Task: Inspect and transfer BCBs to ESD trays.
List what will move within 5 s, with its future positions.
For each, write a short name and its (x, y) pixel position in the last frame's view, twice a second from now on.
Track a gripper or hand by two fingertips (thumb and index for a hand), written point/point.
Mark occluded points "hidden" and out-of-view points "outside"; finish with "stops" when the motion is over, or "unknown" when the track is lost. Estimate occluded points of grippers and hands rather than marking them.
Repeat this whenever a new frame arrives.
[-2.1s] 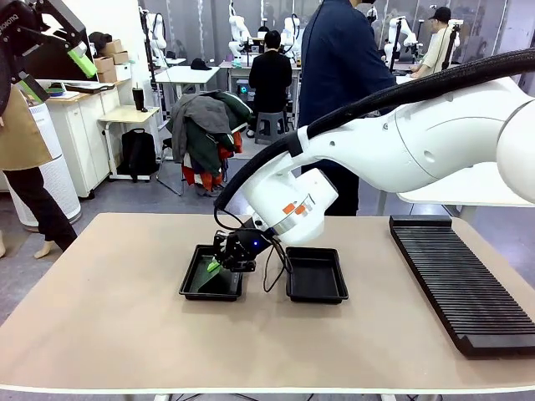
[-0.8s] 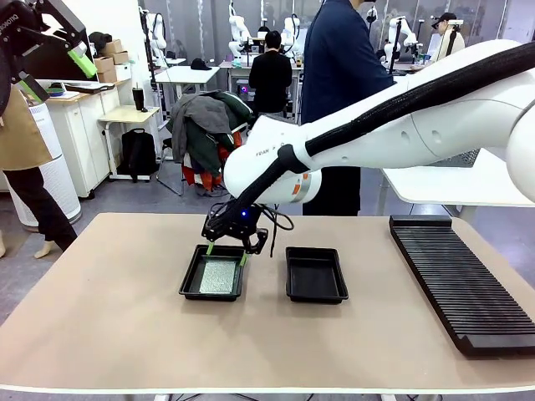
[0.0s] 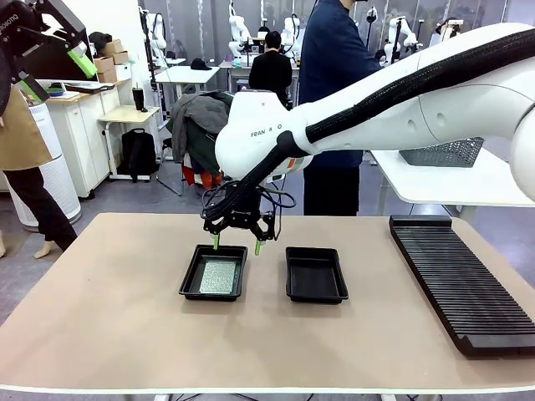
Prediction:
robot's left gripper: (93, 75)/(50, 99) (93, 75)/(50, 99) (93, 75)/(50, 99) (93, 75)/(50, 99) (96, 79)/(53, 102) (135, 126)/(92, 142) (158, 160)/(116, 173) (183, 193)/(142, 202) (199, 214)/(160, 219) (207, 236)/(170, 238) (208, 254)/(173, 254)
robot's right gripper: (255, 252)/(218, 246) (255, 252)/(218, 246) (255, 252)/(218, 246) (255, 252)/(218, 246) (255, 251)/(218, 244) (267, 244)/(231, 231) (284, 244)/(250, 226) (299, 245)/(268, 222) (311, 248)/(283, 223) stops

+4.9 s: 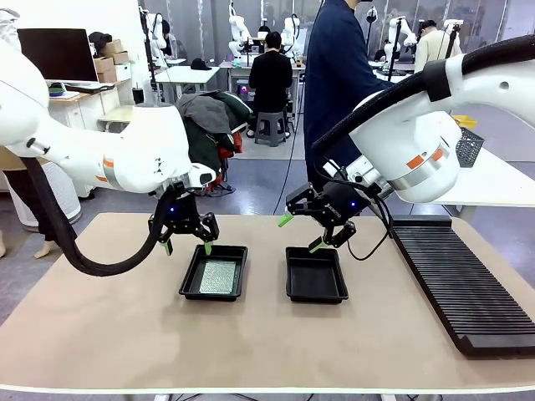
robot's left gripper: (207, 252)/(172, 251) (209, 260)/(175, 259) (209, 267)/(175, 266) (209, 270)/(176, 270) (209, 270)/(176, 270) (207, 270)/(176, 270) (202, 272)/(179, 272) (197, 273)/(186, 273) (194, 272)/(193, 272) stops

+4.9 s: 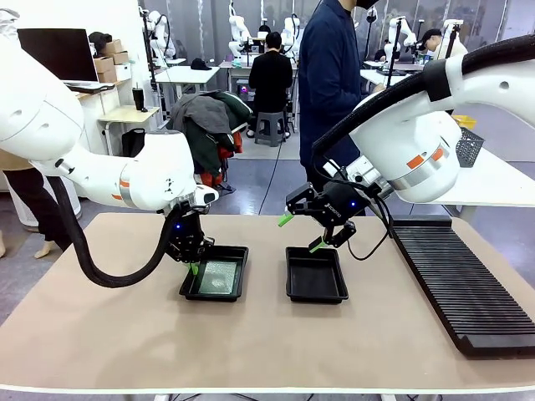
green circuit board: (218, 277) (218, 277) (198, 274) (179, 271) (159, 267) (112, 274) (104, 277) (106, 282) stops
black plastic tray: (215, 273) (215, 273) (195, 270) (174, 266) (154, 262) (108, 268) (100, 271) (102, 276) stops
robot's left gripper: (195, 272)/(194, 272) (195, 272)/(194, 272) (195, 268)/(194, 268) (177, 263)/(176, 263) (134, 265)/(133, 265) (89, 270)/(88, 271) (81, 273)/(80, 273) (83, 277)/(83, 278) (84, 278)/(83, 278) (84, 278)/(83, 278) (90, 274)/(77, 279)

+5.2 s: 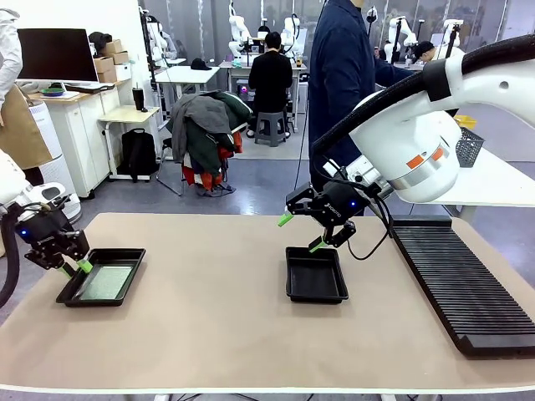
robot's left gripper: (91, 270)/(73, 277) (86, 260)/(55, 268) (75, 245)/(39, 249) stops

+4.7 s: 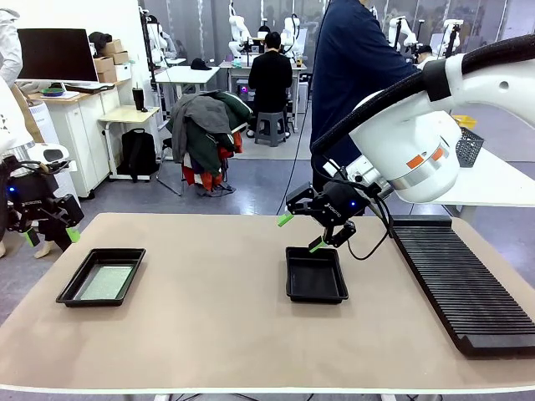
green circuit board: hidden hidden hidden hidden hidden hidden hidden hidden hidden (453, 211) (452, 246)
hand on the left: outside outside outside outside outside outside outside (392, 106)/(393, 113) (341, 158)/(340, 167) (309, 172)/(311, 179) (301, 177)/(305, 180)
hand on the right: outside outside outside outside outside outside outside outside outside (457, 195)/(461, 203) (456, 230)/(459, 238)

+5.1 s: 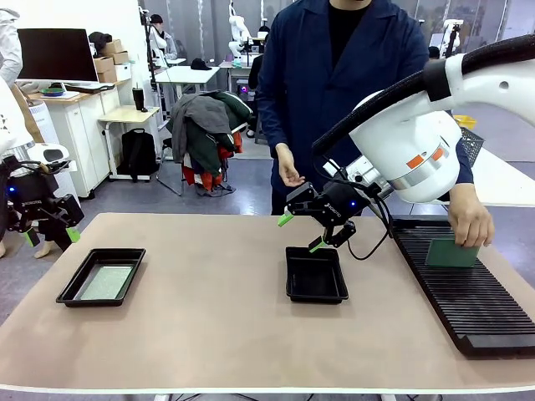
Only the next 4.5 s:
hand on the left: (299, 178)/(304, 180) (300, 178)/(305, 181) (299, 179)/(303, 182) (315, 184)/(316, 189) (330, 190)/(328, 197) (333, 198)/(329, 207) (344, 187)/(342, 194) (358, 183)/(355, 190) (364, 187)/(360, 194) (364, 192)/(360, 199)
hand on the right: (456, 237)/(459, 245) (456, 239)/(459, 247) (461, 248)/(466, 256) outside outside outside outside outside outside outside
robot's right gripper: (309, 248)/(280, 224) (309, 248)/(281, 224) (309, 248)/(281, 223) (309, 248)/(281, 223) (312, 248)/(283, 224) (369, 240)/(341, 229) (445, 196)/(442, 210) (490, 166)/(510, 189) (513, 159)/outside (513, 158)/outside

